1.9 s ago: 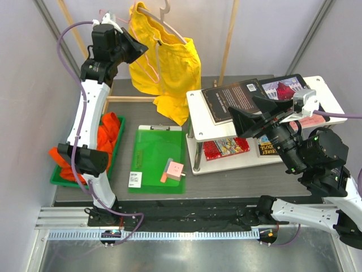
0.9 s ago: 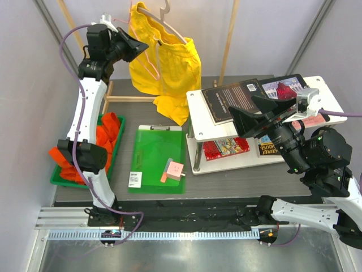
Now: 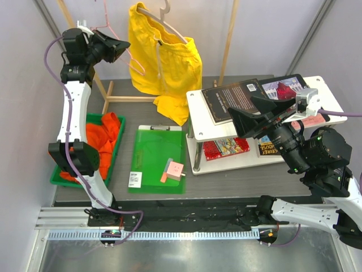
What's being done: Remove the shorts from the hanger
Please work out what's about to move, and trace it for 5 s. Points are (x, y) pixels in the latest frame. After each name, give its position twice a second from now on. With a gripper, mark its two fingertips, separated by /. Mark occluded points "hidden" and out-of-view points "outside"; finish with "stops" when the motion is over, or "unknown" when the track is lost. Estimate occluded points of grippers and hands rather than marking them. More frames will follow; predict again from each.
pink wire hanger: (114, 43) (115, 43) (110, 39) (110, 39) (110, 39) (111, 39) (109, 39) (108, 39) (112, 39) (110, 42) (109, 50)
yellow shorts: (166, 68) (166, 68) (166, 68) (166, 68) (166, 68) (166, 68) (164, 67) (158, 69) (153, 68) (143, 63) (135, 66)
beige wooden hanger: (162, 27) (162, 27) (162, 27) (162, 27) (162, 27) (162, 27) (161, 26) (153, 28) (153, 28) (145, 20) (142, 21)
robot's left gripper: (129, 44)/(129, 44) (122, 54)/(125, 46) (110, 74)/(119, 65) (116, 110)/(124, 103) (131, 129)/(138, 124) (141, 140)/(148, 137) (139, 146)/(146, 144) stops
robot's right gripper: (227, 106)/(248, 96) (217, 105)/(238, 95) (200, 106)/(222, 95) (186, 85)/(212, 75) (187, 50)/(213, 46) (185, 57)/(206, 52) (183, 58)/(191, 57) (168, 63)/(171, 62) (162, 63)/(165, 64) (152, 54)/(153, 55) (150, 57)/(151, 59)

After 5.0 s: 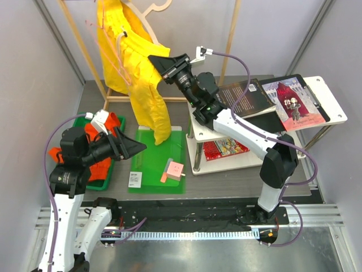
pink wire hanger: (109, 50) (110, 46) (111, 42) (109, 40) (109, 40) (110, 40) (112, 40) (114, 38) (116, 36) (115, 35) (112, 36)
yellow shorts: (135, 66) (141, 79) (147, 92) (152, 95) (156, 98) (158, 100) (159, 97) (159, 97) (157, 95) stops
beige wooden hanger: (141, 20) (144, 31) (146, 41) (144, 43) (145, 48) (147, 52) (146, 51) (143, 47) (136, 42) (133, 40) (131, 37)
robot's left gripper: (138, 146)/(146, 145) (135, 144)/(144, 143) (129, 136)/(139, 136) (133, 101)/(140, 99) (131, 49)/(136, 46) (138, 29)/(140, 22) (147, 19)/(150, 13) (147, 9)/(149, 6) (135, 7)/(137, 4) (128, 7)/(129, 3) outside
robot's right gripper: (150, 57)/(151, 59) (158, 64)/(159, 65) (163, 79)/(165, 80) (165, 75)/(168, 74) (172, 81)/(174, 80) (175, 86)/(177, 84) (176, 79)/(179, 78) (173, 75)/(176, 73) (167, 68)/(171, 64) (167, 79)/(185, 68) (169, 84)/(175, 81)

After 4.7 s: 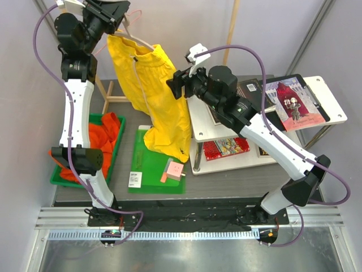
pink wire hanger: (114, 35) (110, 37) (114, 42) (113, 43) (114, 44) (115, 44) (114, 43) (113, 42) stops
yellow shorts: (155, 95) (154, 93) (162, 93) (163, 95) (161, 99) (160, 102) (162, 103) (166, 101) (169, 105) (169, 110) (169, 110)
beige wooden hanger: (131, 40) (130, 36) (140, 40) (142, 42) (140, 55) (137, 69) (137, 77) (137, 81) (146, 87) (161, 91) (170, 91)
robot's left gripper: (126, 5)/(127, 1) outside outside outside outside (114, 13)/(111, 12) (120, 26)/(118, 25) (119, 30)/(118, 29) (134, 35)/(133, 34) (155, 44)/(155, 43) (168, 49)/(170, 48)
robot's right gripper: (168, 82)/(182, 73) (173, 84)/(173, 84) (191, 91)/(191, 91) (185, 86)/(185, 86) (162, 59)/(162, 59) (157, 53)/(157, 53) (167, 51)/(167, 51) (172, 48)/(180, 48) (166, 64)/(187, 62) (176, 58)/(200, 58) (183, 90)/(201, 82)

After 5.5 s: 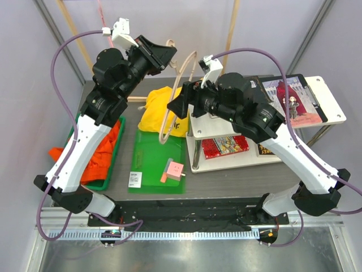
beige wooden hanger: (177, 93) (176, 94) (172, 91) (164, 69) (173, 50) (178, 34) (183, 28) (187, 25) (184, 31) (179, 37) (180, 38)
robot's left gripper: (173, 49)/(175, 48) (169, 48)/(171, 48) (162, 47)/(163, 46) (137, 59)/(155, 53) (109, 82)/(128, 78) (113, 112)/(128, 110) (113, 122)/(128, 120) (114, 122)/(128, 120) (117, 122)/(132, 120) (127, 125)/(144, 123) (145, 130)/(162, 126)
robot's right gripper: (169, 104)/(186, 99) (161, 98)/(173, 99) (158, 100)/(160, 101) (149, 95)/(151, 95) (159, 70)/(161, 71) (160, 58)/(162, 60) (162, 52)/(164, 53) (168, 45)/(170, 47) (166, 44)/(168, 47) (170, 45)/(182, 57) (190, 56)/(207, 64)

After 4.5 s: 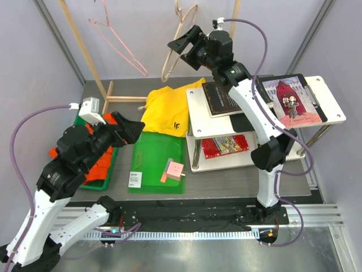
yellow shorts: (169, 110) (169, 110) (169, 110) (169, 110) (170, 110) (161, 111) (125, 122) (101, 130) (84, 144) stops
robot's left gripper: (127, 125)/(144, 123) (145, 130)/(162, 126) (153, 129)/(165, 117) (164, 120)/(172, 104) (165, 115)/(166, 113) (154, 101)/(154, 101) (118, 110)/(118, 110) (74, 112)/(74, 112) (84, 119)/(84, 119) (71, 129)/(71, 129) (80, 149)/(80, 149)
robot's right gripper: (170, 45)/(182, 57) (190, 56)/(207, 64) (205, 69)/(223, 73) (206, 76)/(224, 79) (210, 78)/(227, 81) (210, 80)/(227, 82) (212, 80)/(229, 81) (213, 80)/(230, 81) stops

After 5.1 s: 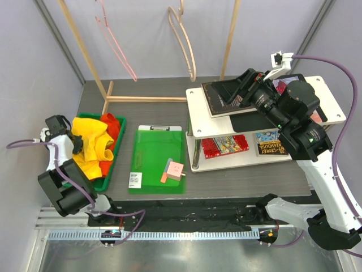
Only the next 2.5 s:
robot's left gripper: (79, 149)/(80, 148) (66, 147)/(70, 131) (70, 126)/(81, 107) (129, 114)/(146, 106) (152, 142)/(166, 143) (156, 169)/(166, 169)
robot's right gripper: (214, 83)/(230, 83) (214, 83)/(230, 83) (213, 84)/(228, 84) (215, 99)/(229, 99) (235, 161)/(241, 153) (223, 169)/(232, 171)

